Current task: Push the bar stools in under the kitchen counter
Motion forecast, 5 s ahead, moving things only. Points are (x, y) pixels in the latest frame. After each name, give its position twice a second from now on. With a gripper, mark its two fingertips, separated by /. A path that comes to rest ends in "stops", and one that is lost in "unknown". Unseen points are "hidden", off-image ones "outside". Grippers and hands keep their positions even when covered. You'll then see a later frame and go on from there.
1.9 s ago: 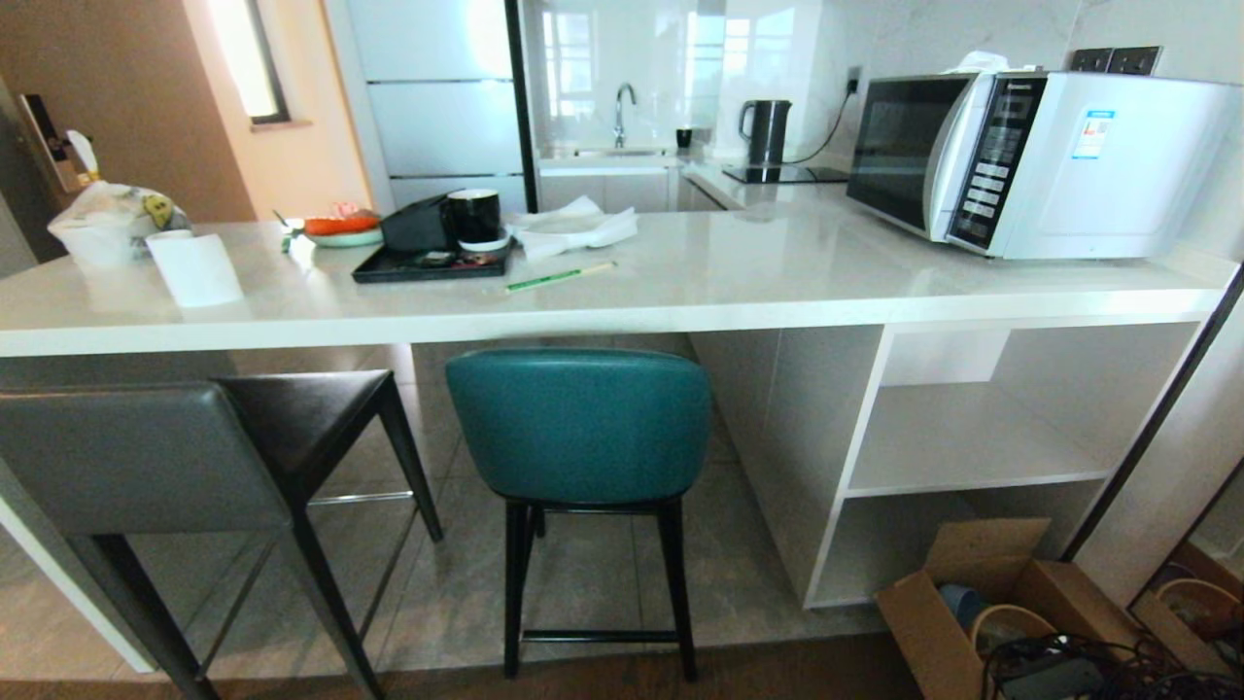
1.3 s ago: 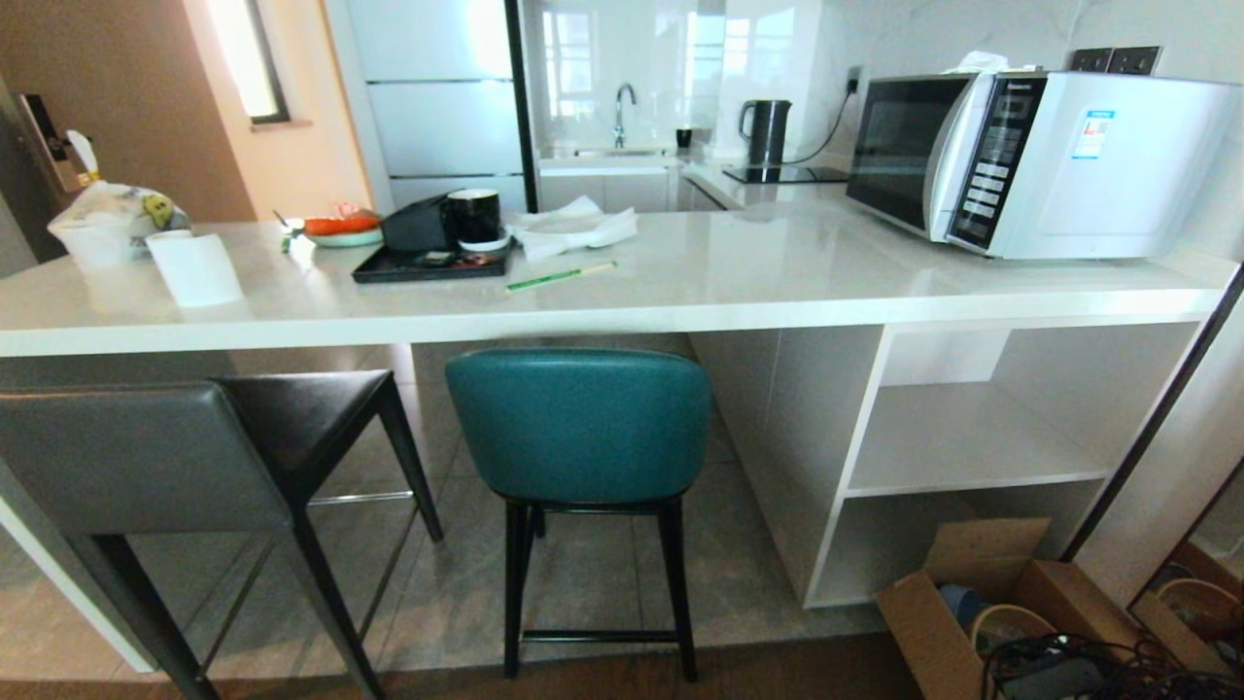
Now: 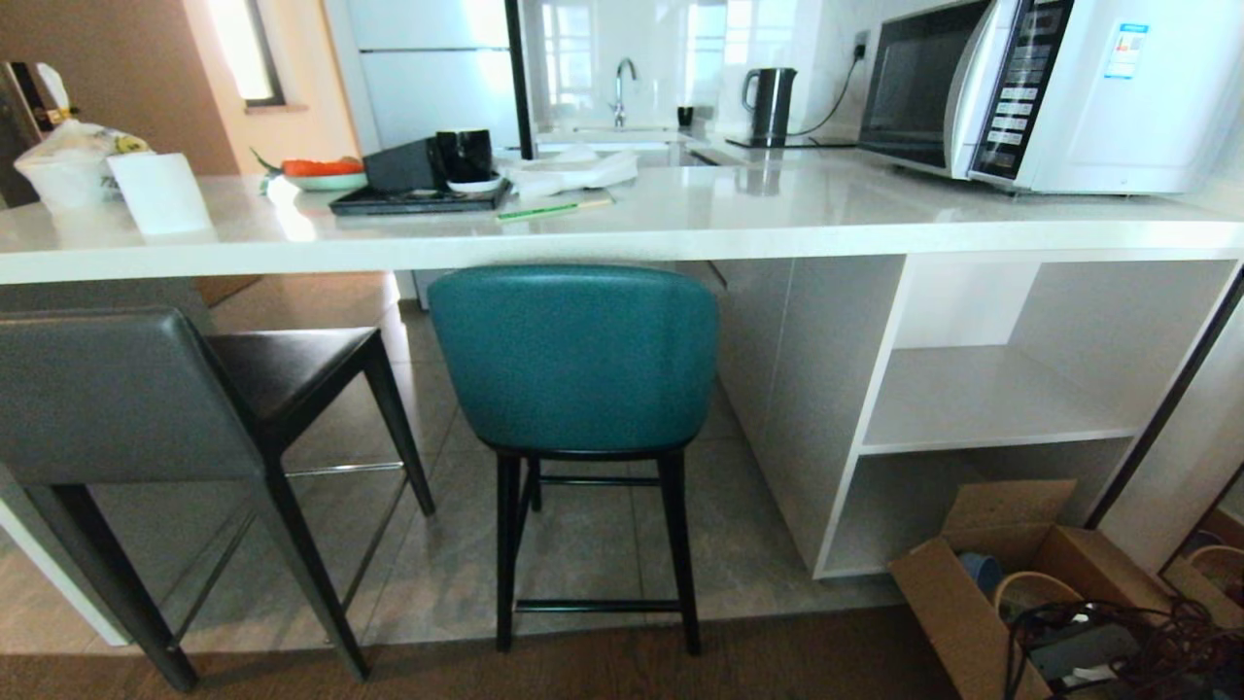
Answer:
gray leather bar stool: (202, 453) (206, 442) (210, 432) (254, 428) (303, 428) (360, 428) (422, 428) (485, 428) (519, 427) (538, 426) (532, 449)

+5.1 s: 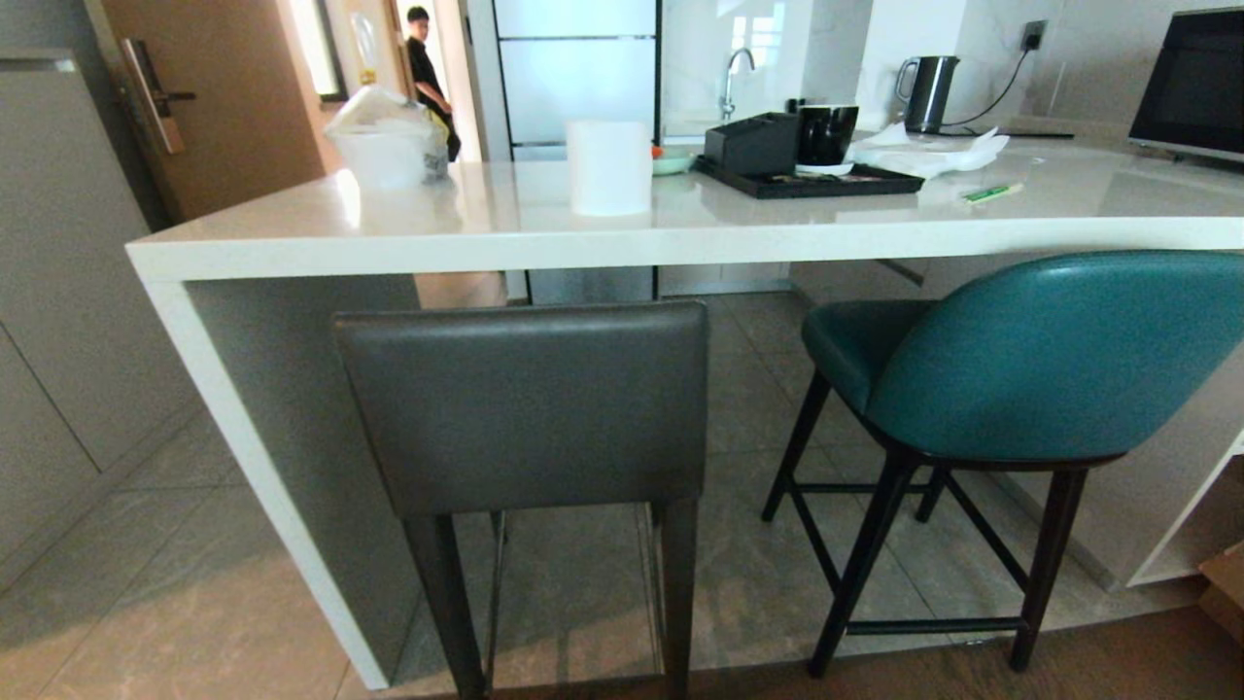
gray leather bar stool: (531, 453) (512, 502) (507, 515) stops
robot's left gripper: outside outside outside outside outside outside outside (70, 593)/(169, 658) (152, 506)/(234, 557) outside outside

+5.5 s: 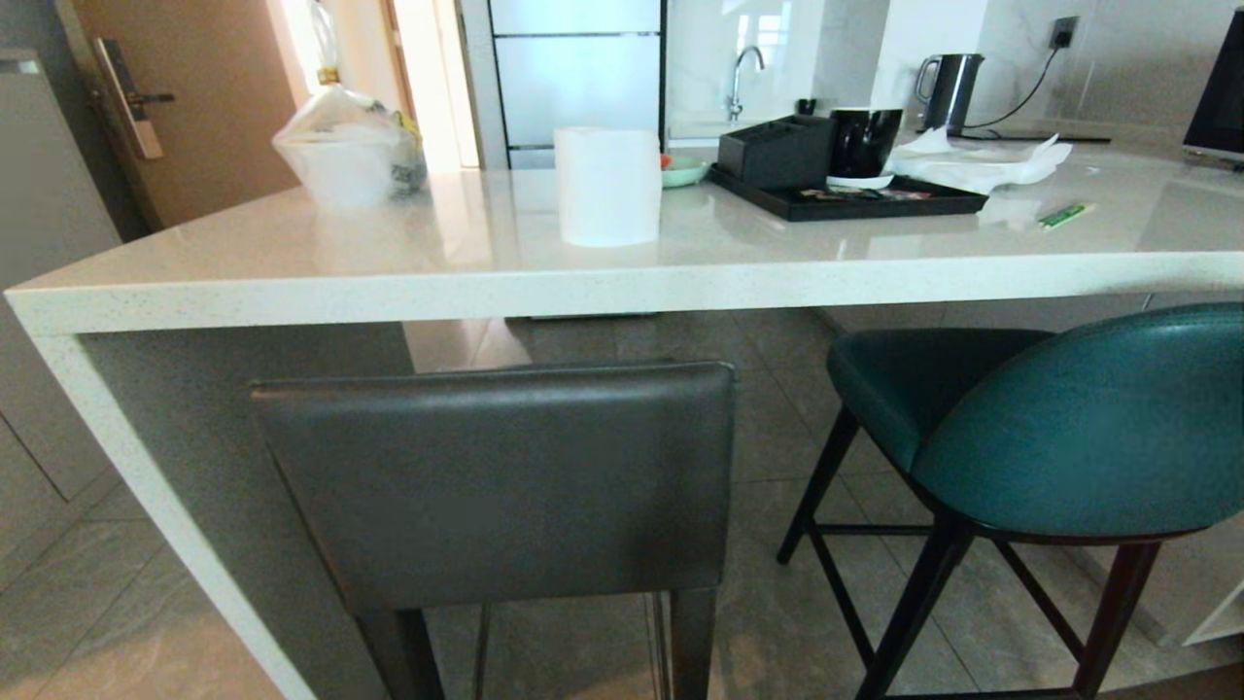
robot's left gripper: outside outside outside outside outside (30, 336)/(149, 313) (157, 454)/(166, 488) (204, 489)/(196, 528) (214, 488)/(212, 536) (241, 465)/(237, 509) (284, 447)/(281, 487)
robot's right gripper: outside outside outside outside outside outside (1123, 557)/(1124, 555) (1147, 469)/(1149, 468) (1196, 516)/(1198, 515) (1099, 538)/(1098, 536) (988, 500)/(989, 498)

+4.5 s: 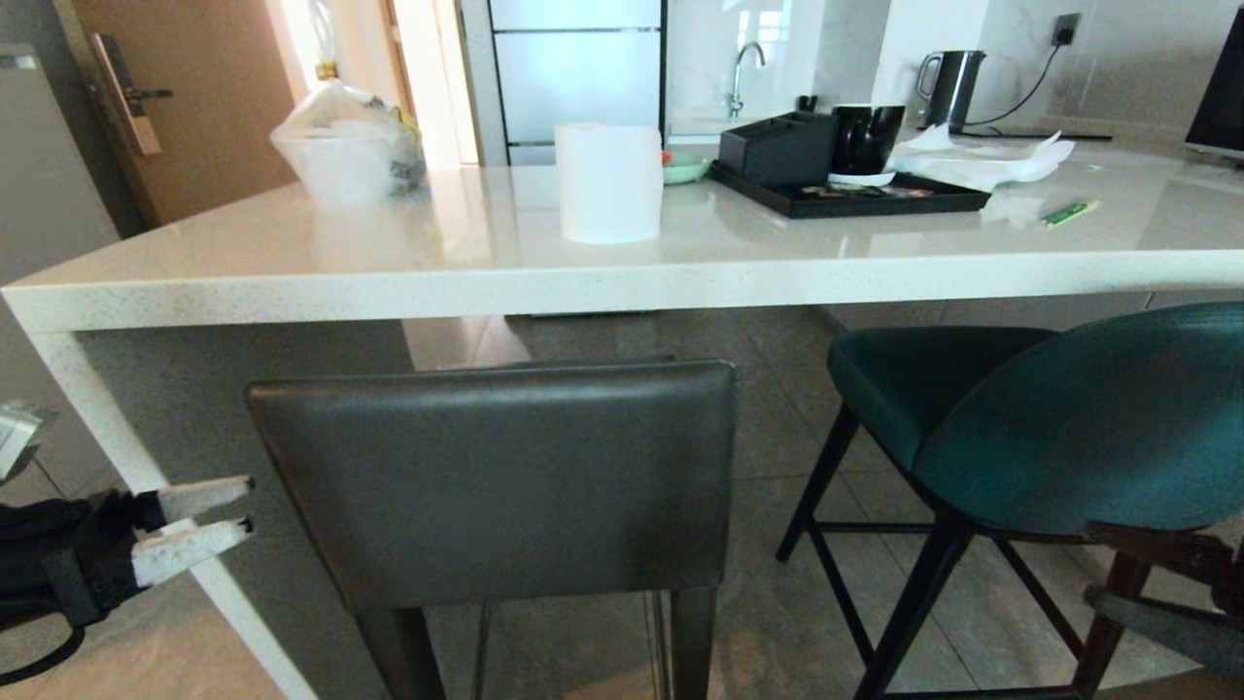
gray leather bar stool: (507, 515) (507, 515) (507, 515) (507, 515) (507, 515) (503, 514) (495, 512) (484, 510) (474, 508) stops
robot's left gripper: (245, 463)/(241, 507) (285, 446)/(282, 487) (299, 437)/(300, 486) (310, 437)/(306, 493) (313, 441)/(306, 496) (313, 440)/(309, 494) (299, 440)/(296, 492) (301, 434)/(297, 483) (287, 432)/(282, 481) (288, 438)/(282, 486) (272, 442)/(266, 487)
robot's right gripper: (1096, 534)/(1095, 532) (980, 498)/(980, 496) (873, 476)/(874, 474) (794, 457)/(795, 455) (766, 461)/(767, 459) (742, 436)/(743, 435) (707, 440)/(708, 438) (716, 456)/(717, 454) (666, 462)/(667, 460) (662, 469)/(663, 466) (661, 472)/(662, 469)

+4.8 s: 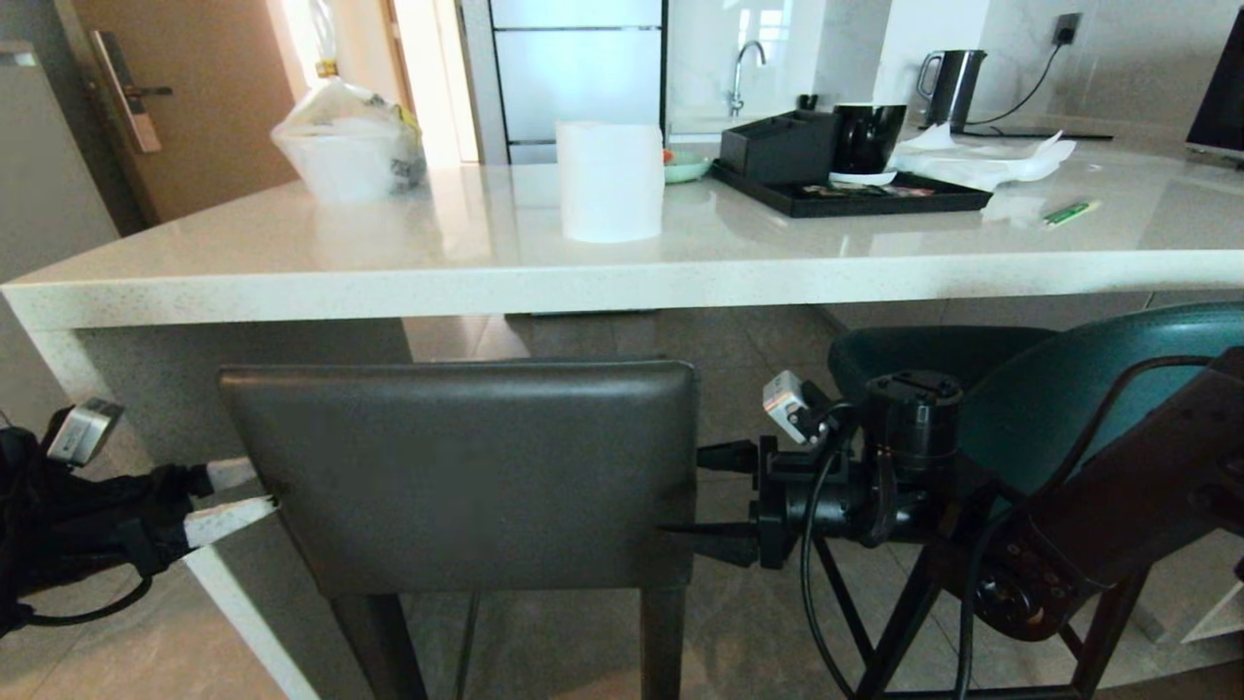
gray leather bar stool: (472, 507) (472, 507) (472, 507) (477, 502) (515, 482) (519, 484) (519, 484) (519, 487) (517, 495) stops
robot's left gripper: (278, 439)/(271, 482) (269, 443)/(264, 489) (269, 444)/(264, 489) (273, 449)/(269, 494) (274, 451)/(270, 495) (277, 418)/(276, 461) (351, 376)/(346, 418) (369, 399)/(362, 441) (351, 411)/(342, 458) (342, 446)/(333, 494) (343, 415)/(336, 465)
robot's right gripper: (662, 471)/(663, 468) (660, 472)/(660, 469) (658, 474)/(659, 471) (657, 472)/(657, 470) (656, 476)/(656, 473) (664, 463)/(664, 460) (692, 419)/(693, 417) (694, 424)/(694, 422) (688, 443)/(689, 440) (679, 468)/(680, 465) (675, 469)/(676, 466)

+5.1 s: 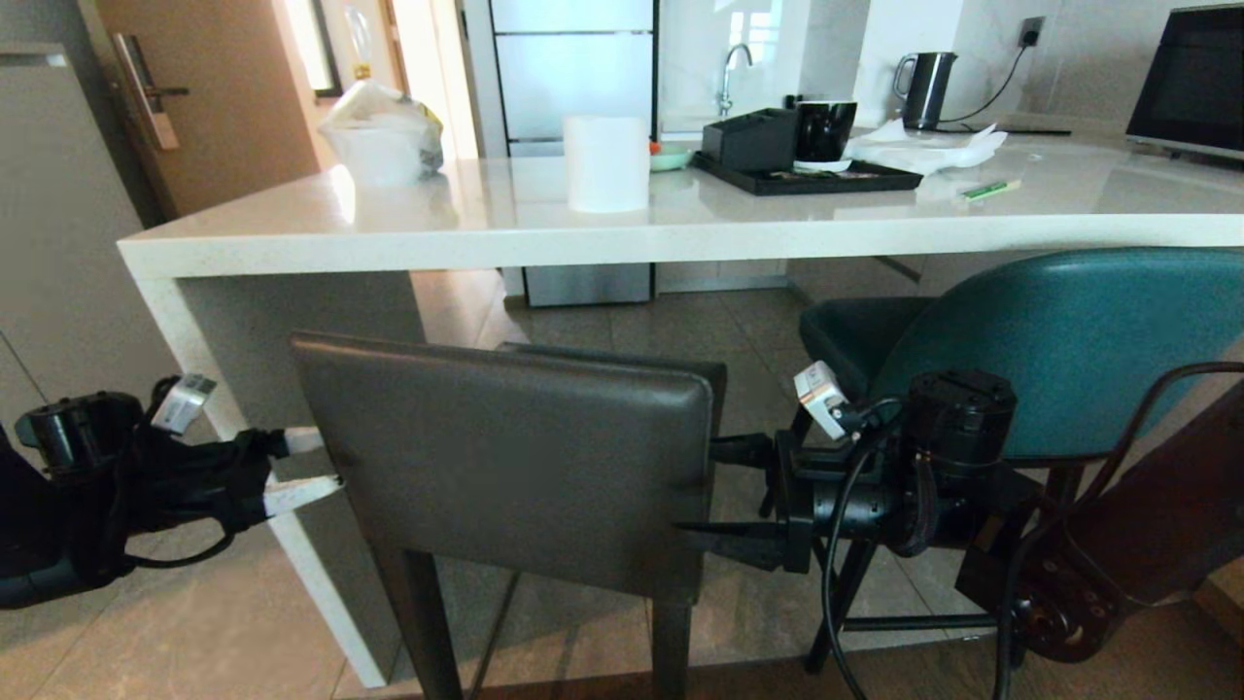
robot's left gripper: (342, 411)/(335, 460) (362, 412)/(354, 456) (376, 434)/(364, 486) (364, 456)/(351, 516) (349, 454)/(339, 514) (350, 453)/(339, 513) (343, 451)/(335, 509) (342, 460)/(333, 517) (341, 455)/(332, 512) stops
robot's right gripper: (676, 468)/(676, 465) (697, 472)/(697, 469) (747, 465)/(748, 463) (741, 495)/(741, 493) (716, 522)/(716, 519) (710, 528)/(711, 525) (700, 524)/(701, 521) (713, 509)/(713, 507) (683, 501)/(684, 499) (669, 485)/(670, 483) (671, 485)/(672, 483)

